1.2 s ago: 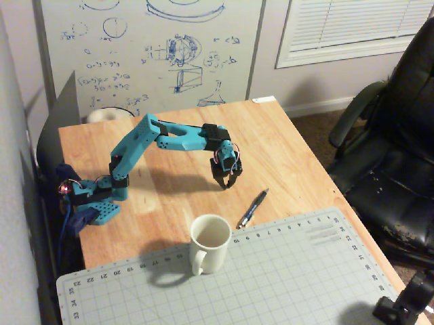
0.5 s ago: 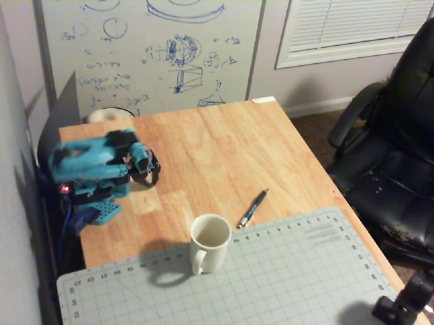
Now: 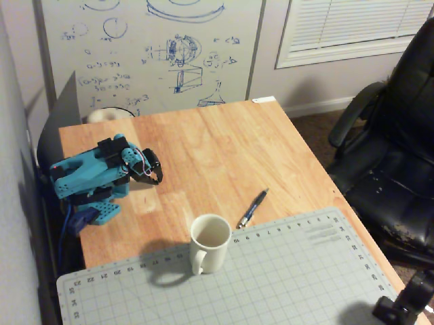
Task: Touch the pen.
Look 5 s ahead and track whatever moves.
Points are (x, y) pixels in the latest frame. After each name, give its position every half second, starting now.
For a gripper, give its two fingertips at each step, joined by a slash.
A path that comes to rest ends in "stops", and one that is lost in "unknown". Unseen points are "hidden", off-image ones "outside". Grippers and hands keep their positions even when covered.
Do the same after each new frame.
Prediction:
robot gripper: (157, 184)/(160, 183) (163, 178)/(165, 176) (176, 162)/(180, 161) (209, 177)/(212, 175) (236, 191)/(240, 189) (249, 201)/(254, 200) (254, 211)/(259, 209) (253, 211)/(257, 209) (251, 208)/(256, 207) (248, 207)/(253, 205) (245, 205)/(250, 203)

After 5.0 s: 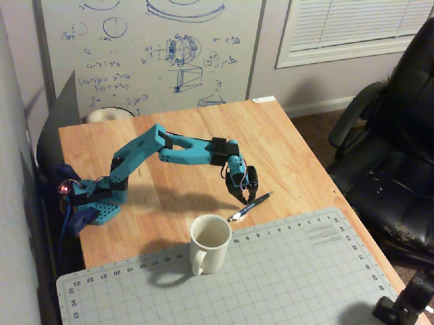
blue and black pen: (250, 207) (250, 207) (249, 203) (245, 196) stops
robot gripper: (245, 205)/(250, 203) (245, 207)/(250, 205) (244, 212)/(248, 211) (242, 206)/(246, 205) (237, 189)/(241, 188) (232, 187)/(236, 185) (229, 192)/(233, 191) (228, 194)/(232, 193) (227, 195)/(231, 194) stops

